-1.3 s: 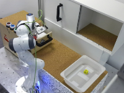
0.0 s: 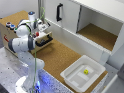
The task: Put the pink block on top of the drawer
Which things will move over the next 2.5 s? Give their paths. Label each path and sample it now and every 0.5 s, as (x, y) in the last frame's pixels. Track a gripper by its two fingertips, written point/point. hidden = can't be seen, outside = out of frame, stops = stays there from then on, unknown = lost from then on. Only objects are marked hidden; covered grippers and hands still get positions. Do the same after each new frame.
pink block: (37, 34) (36, 31) (35, 27) hidden hidden hidden
gripper: (38, 31)/(36, 33) (40, 28)/(38, 30) (38, 25)/(36, 27) (31, 21)/(29, 23) (26, 20)/(24, 22) (25, 20)/(23, 22)

